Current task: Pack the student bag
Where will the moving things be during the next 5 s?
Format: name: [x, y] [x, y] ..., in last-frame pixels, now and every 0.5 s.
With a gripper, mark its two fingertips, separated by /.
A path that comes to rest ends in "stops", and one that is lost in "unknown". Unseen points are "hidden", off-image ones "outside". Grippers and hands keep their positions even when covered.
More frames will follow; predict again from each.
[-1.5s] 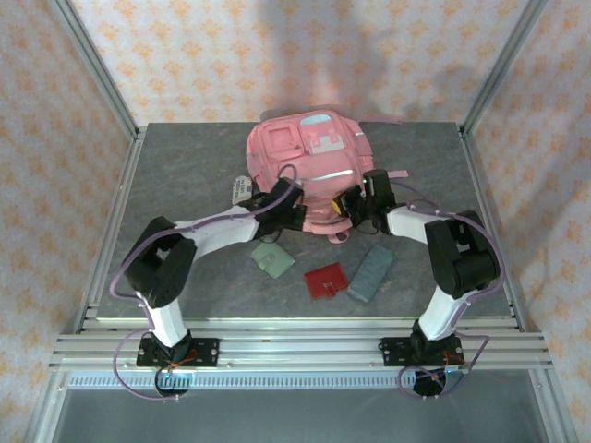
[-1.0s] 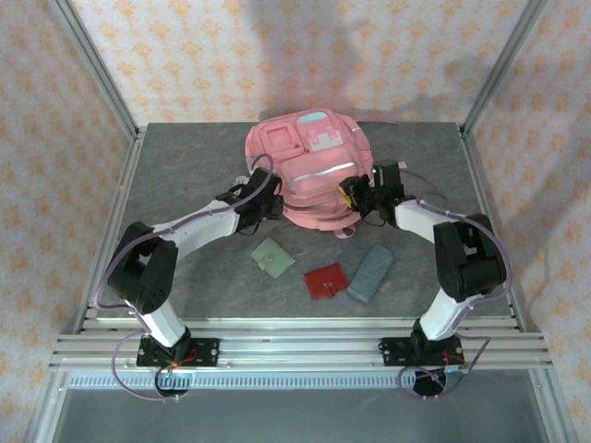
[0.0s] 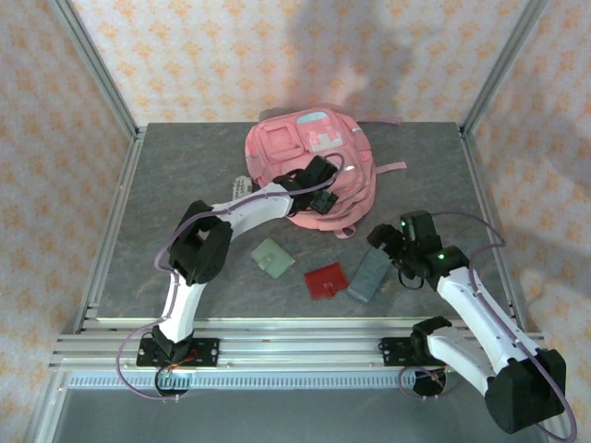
blue-grey rectangular case: [370, 273] [370, 273] [370, 273] [367, 268] [364, 261] [367, 259] [368, 246] [370, 232] [349, 207] [322, 178] [321, 178]
red wallet: [326, 281] [326, 281] [326, 281] [322, 279] [316, 278] stops
robot's left gripper: [304, 181]/[326, 197] [319, 189]/[319, 189] [322, 166]/[322, 166] [317, 138]/[317, 138] [314, 137]/[314, 137] [312, 136]/[312, 136] [311, 137]/[311, 137] stops
robot's right gripper: [374, 238]/[398, 258] [372, 246]/[393, 266] [363, 262]/[390, 281] [351, 276]/[378, 292] [365, 264]/[371, 268] [351, 212]/[376, 222] [352, 269]/[382, 276] [362, 267]/[377, 272] [337, 209]/[356, 210] [316, 181]/[343, 178] [340, 199]/[344, 200]

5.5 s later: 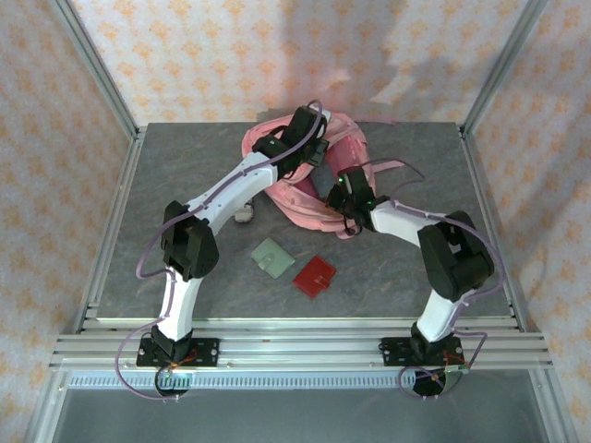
white newsprint-patterned case: [242, 198] [242, 198] [242, 198] [242, 198] [242, 198] [242, 198] [243, 198] [258, 196] [292, 190] [341, 189] [380, 193]
robot's left gripper: [312, 142]/[312, 142] [319, 149]/[319, 149] [320, 151]/[320, 151] [270, 158]/[296, 160] [221, 195]/[248, 190] [225, 195]/[248, 191] [225, 202]/[239, 199] [263, 186]/[277, 180] [294, 192]/[306, 185] [290, 176]/[312, 169] [317, 177]/[341, 190]
robot's right gripper: [332, 197]/[336, 198] [318, 168]/[321, 171] [325, 185]/[336, 194] [346, 209]/[364, 216] [321, 228]/[340, 231] [325, 222]/[344, 225] [323, 226]/[342, 230] [294, 229]/[313, 229] [292, 210]/[306, 212] [329, 204]/[337, 206] [379, 210]/[386, 215]

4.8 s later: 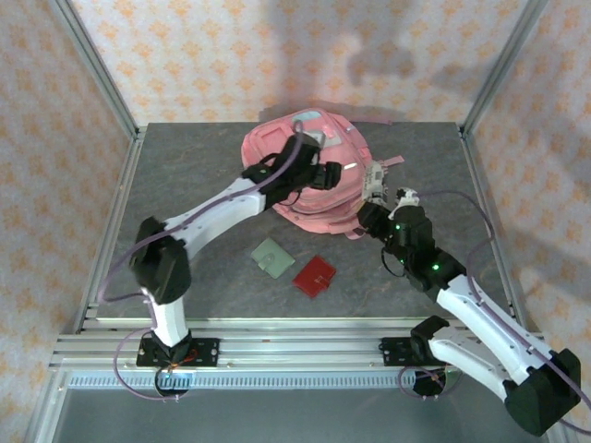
white newsprint-patterned case: [373, 188] [390, 200] [386, 209] [361, 202] [338, 186] hidden hidden hidden hidden hidden hidden
robot's left gripper: [308, 165]/[334, 169] [319, 177]/[337, 192] [328, 187]/[328, 187] [322, 143]/[322, 143] [316, 140]/[316, 140] [315, 143]/[315, 143] [317, 148]/[317, 148] [322, 153]/[322, 153] [338, 162]/[357, 163] [274, 185]/[293, 177] [296, 189]/[296, 189]
robot's right gripper: [363, 205]/[371, 209] [379, 215]/[385, 220] [376, 222]/[382, 227] [355, 221]/[360, 226] [321, 181]/[326, 185] [317, 159]/[329, 173] [329, 175]/[332, 179] [338, 183]/[345, 190] [352, 217]/[363, 224] [339, 224]/[351, 230] [325, 221]/[337, 226]

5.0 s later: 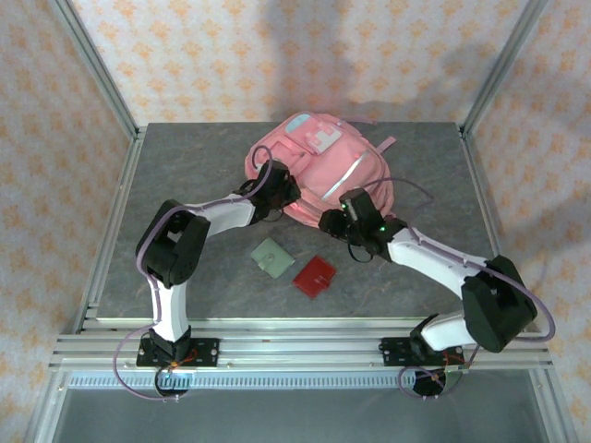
pink backpack: [320, 171] [320, 171] [320, 171] [320, 170] [321, 170] [322, 169] [311, 174] [310, 175] [309, 176] [310, 178] [320, 179]
robot's left gripper: [296, 189]/[296, 189] [300, 181]/[300, 181] [302, 184]/[302, 184] [294, 198]/[302, 193] [298, 204]/[312, 196] [303, 200]/[303, 200] [268, 182]/[268, 181] [261, 219]/[277, 211] [275, 213]/[275, 213] [271, 201]/[271, 201] [259, 166]/[273, 160]
robot's right gripper: [324, 221]/[337, 226] [316, 209]/[328, 214] [319, 218]/[329, 222] [323, 224]/[323, 224] [322, 222]/[322, 222] [350, 222]/[350, 222] [303, 221]/[303, 221] [289, 225]/[289, 225] [303, 226]/[303, 226] [339, 220]/[339, 220] [303, 222]/[303, 222]

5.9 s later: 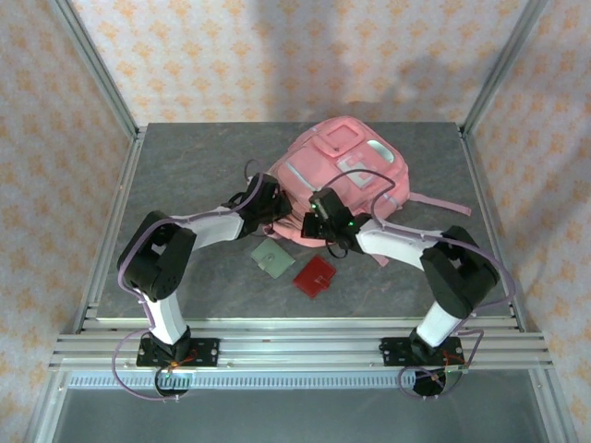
pink backpack: [339, 182] [334, 182] [330, 182] [329, 182] [329, 182] [334, 180] [335, 181] [339, 179] [343, 175] [344, 173] [342, 170]
robot's left gripper: [287, 204]/[287, 204] [269, 194]/[269, 194] [269, 194]/[269, 194] [270, 194]/[270, 194] [271, 194]/[271, 194] [272, 195]/[272, 195] [282, 200]/[282, 200] [280, 203]/[280, 203] [280, 200]/[284, 199] [280, 199]/[280, 199] [275, 192]/[275, 192]
robot's right gripper: [307, 224]/[307, 224] [364, 215]/[364, 215] [336, 205]/[346, 208] [300, 228]/[312, 229] [300, 226]/[301, 226] [313, 223]/[313, 223] [314, 223]/[314, 223] [319, 223]/[319, 223] [348, 212]/[348, 212] [367, 201]/[367, 201] [373, 186]/[373, 186]

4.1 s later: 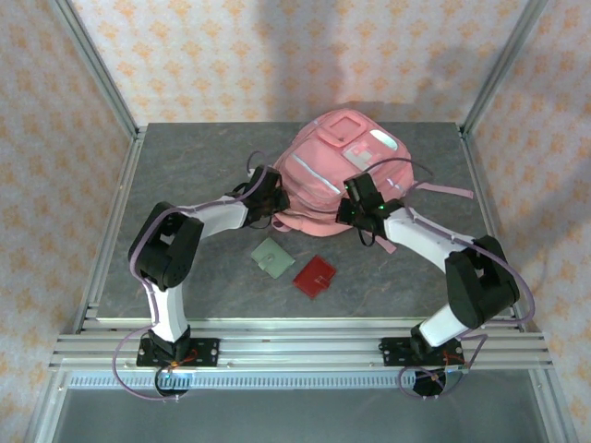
pink backpack: [344, 174] [344, 173] [342, 170] [336, 174] [329, 180] [328, 180] [324, 180] [323, 180] [324, 181] [323, 185] [321, 186]
robot's left gripper: [280, 200]/[283, 198] [279, 197]/[279, 197] [275, 191]/[275, 191] [262, 187]/[262, 187] [248, 186]/[255, 185] [266, 197]/[281, 195] [288, 208]/[303, 206] [292, 204]/[313, 200] [301, 199]/[308, 198] [286, 198]/[286, 198] [289, 205]/[305, 202]
robot's right gripper: [348, 211]/[348, 211] [373, 196]/[373, 196] [373, 187]/[373, 187] [360, 199]/[360, 199] [350, 205]/[354, 206] [332, 179]/[347, 183] [327, 181]/[327, 181] stops

